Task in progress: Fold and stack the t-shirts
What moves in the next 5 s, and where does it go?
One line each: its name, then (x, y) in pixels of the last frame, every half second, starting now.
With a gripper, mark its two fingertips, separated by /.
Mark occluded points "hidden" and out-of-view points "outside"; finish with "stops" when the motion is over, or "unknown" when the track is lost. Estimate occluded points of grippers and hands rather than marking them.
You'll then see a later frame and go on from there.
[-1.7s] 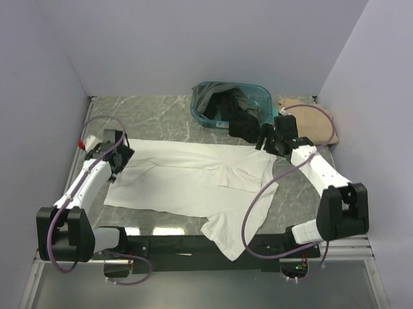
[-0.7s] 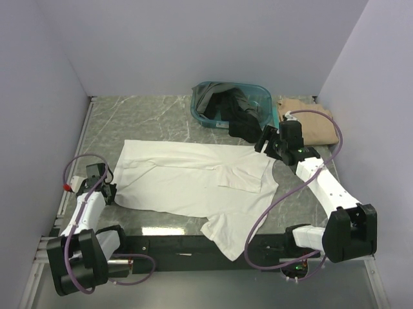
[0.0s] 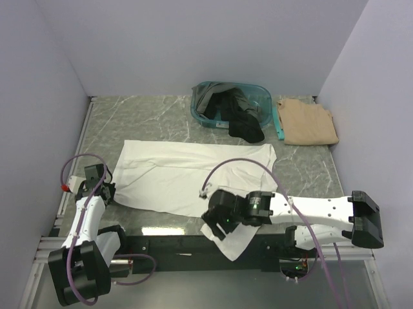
white t-shirt: (202, 185) (202, 185) (202, 185) (201, 183) (197, 178) (199, 170) (200, 167) (200, 165) stops
robot's left gripper: (110, 193)/(110, 193) (110, 195)/(110, 195) (110, 195)/(110, 195) (110, 192)/(110, 192) (111, 185)/(111, 185) (112, 174)/(112, 174) (115, 160)/(115, 160) (116, 160)/(116, 160) (116, 163)/(116, 162) (113, 165)/(114, 164) (107, 173)/(117, 157)
robot's right gripper: (214, 233)/(225, 221) (222, 256)/(230, 243) (225, 256)/(229, 249) (232, 232)/(232, 232) (240, 190)/(240, 190) (246, 165)/(246, 165) (249, 154)/(249, 154) (249, 141)/(249, 141) (239, 129)/(239, 129) (235, 131)/(235, 131) (231, 135)/(234, 131)

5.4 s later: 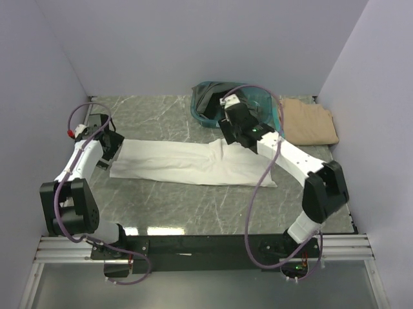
white t-shirt: (200, 162) (200, 162) (182, 169) (158, 176) (157, 171) (168, 177) (182, 188) (186, 191) (187, 191) (187, 188) (185, 179)
robot's left gripper: (108, 164)/(119, 145) (132, 156)/(145, 141) (122, 190)/(135, 174) (118, 206)/(130, 187) (134, 201)/(147, 183) (179, 211)/(197, 200) (210, 204)/(233, 205) (174, 191)/(196, 184) (163, 177)/(180, 166) (167, 170)/(183, 158) (165, 154)/(180, 143)
robot's right gripper: (230, 135)/(244, 129) (241, 156)/(260, 158) (226, 161)/(243, 161) (173, 155)/(188, 150) (160, 145)/(175, 142) (164, 133)/(178, 133) (159, 126)/(174, 123) (173, 139)/(190, 134) (176, 168)/(194, 163) (179, 159)/(196, 155) (174, 144)/(189, 140)

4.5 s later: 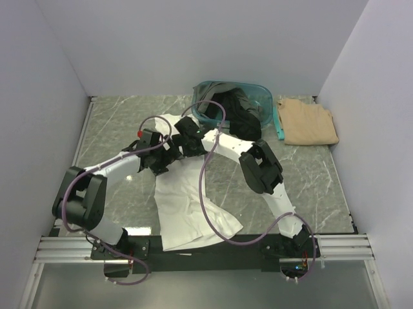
white t-shirt: (187, 188) (185, 179) (184, 175) (184, 174) (184, 174) (184, 174) (184, 174) (184, 174) (183, 173) (181, 171) (180, 171)
robot's left gripper: (167, 170)/(183, 157) (165, 154)/(180, 143) (165, 152)/(182, 141) (176, 165)/(191, 161) (173, 171)/(189, 165) (164, 175)/(183, 167) (155, 167)/(172, 156) stops
robot's right gripper: (179, 159)/(196, 155) (174, 144)/(189, 140) (171, 142)/(186, 139) (182, 158)/(200, 158) (185, 139)/(203, 140) (205, 159)/(223, 159) (233, 202)/(246, 201) (230, 210)/(235, 210) (228, 211)/(228, 211) (206, 229)/(206, 229) (192, 236)/(194, 234)

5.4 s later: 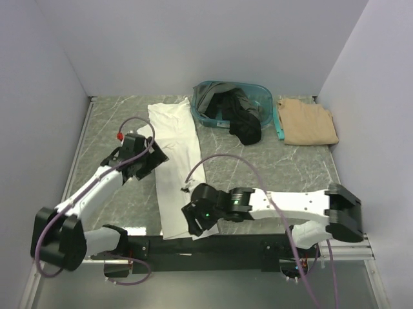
white t-shirt: (180, 171) (180, 171) (180, 171) (180, 171) (180, 172) (177, 158) (177, 151) stops
robot's left gripper: (151, 171)/(168, 159) (156, 223)/(175, 211) (163, 236)/(172, 230) (169, 236)/(169, 236) (174, 234)/(174, 234) (171, 191)/(171, 191) (161, 163)/(161, 163) (157, 160)/(157, 160) (152, 161)/(166, 147) (160, 164)/(175, 150) (161, 149)/(175, 136)
robot's right gripper: (190, 231)/(200, 223) (215, 230)/(225, 225) (212, 232)/(219, 230) (214, 234)/(214, 234) (216, 236)/(216, 236) (200, 193)/(200, 193) (194, 162)/(194, 162) (192, 156)/(192, 156) (185, 154)/(199, 152) (178, 169)/(192, 166) (180, 176)/(193, 172)

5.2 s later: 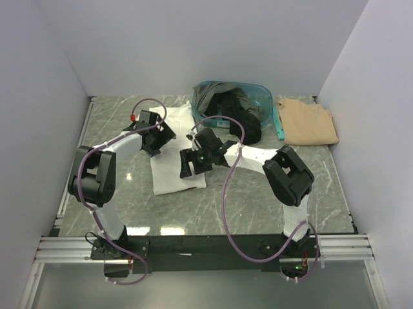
white t-shirt: (176, 150) (174, 159) (173, 166) stops
robot's left gripper: (160, 151)/(175, 138) (159, 163)/(174, 150) (146, 172)/(163, 158) (123, 170)/(135, 153) (129, 157)/(135, 152) (133, 154)/(133, 154) (137, 146)/(137, 146) (127, 156)/(134, 150) (131, 155)/(136, 151) (137, 154)/(137, 154) (142, 151)/(142, 151)
robot's right gripper: (181, 177)/(194, 173) (180, 188)/(194, 182) (185, 201)/(200, 194) (194, 176)/(210, 172) (206, 176)/(222, 173) (213, 174)/(230, 172) (216, 173)/(232, 171) stops

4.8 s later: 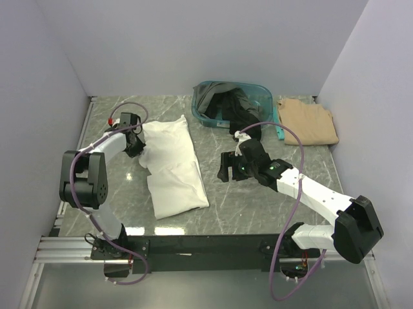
robot's left gripper: (140, 153)/(140, 153) (151, 143)/(151, 143) (162, 147)/(162, 147) (161, 148)/(168, 144) (153, 142)/(170, 132) (156, 158)/(173, 148) (157, 158)/(174, 148) (154, 161)/(173, 149) (153, 215)/(171, 203) (155, 227)/(164, 220) (158, 222)/(165, 217)
robot's right gripper: (218, 175)/(235, 172) (219, 177)/(235, 174) (219, 177)/(235, 175) (219, 177)/(236, 175) (219, 178)/(235, 175) (219, 178)/(235, 175) (219, 179)/(235, 175) (216, 179)/(231, 176) (204, 204)/(217, 197) (204, 207)/(214, 202) (204, 209)/(213, 204)

